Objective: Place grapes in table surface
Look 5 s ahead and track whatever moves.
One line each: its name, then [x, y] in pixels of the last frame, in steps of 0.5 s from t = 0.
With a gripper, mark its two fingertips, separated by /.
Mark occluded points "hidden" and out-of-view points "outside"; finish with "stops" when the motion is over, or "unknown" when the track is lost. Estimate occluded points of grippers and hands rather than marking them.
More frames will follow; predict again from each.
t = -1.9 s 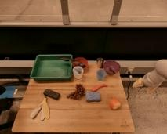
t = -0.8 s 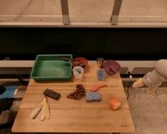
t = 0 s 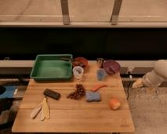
robot's right gripper: [135, 86]/[150, 92] [134, 84]/[148, 90] [122, 79]/[136, 83] [104, 78]/[117, 80] [96, 80]/[108, 80] [97, 82]/[109, 82] [85, 84]/[97, 83] [77, 88]/[88, 86] [76, 90]/[86, 88] [77, 92]/[84, 90] [81, 91]/[81, 91]

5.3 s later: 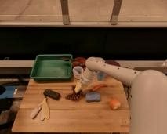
bunch of dark red grapes: [75, 94] [76, 92] [78, 86] [80, 81] [82, 79] [84, 83] [83, 90] [77, 92] [72, 95] [73, 97] [73, 96]
robot's right gripper: [80, 90]/[81, 90] [81, 86]/[81, 86] [80, 79]/[81, 79] [84, 73]/[85, 73] [86, 69]/[87, 69] [85, 75]/[86, 75] [83, 84]/[84, 84] [76, 85]/[77, 85] [72, 87]/[73, 86] [69, 91]/[76, 89] [68, 91]/[77, 89]

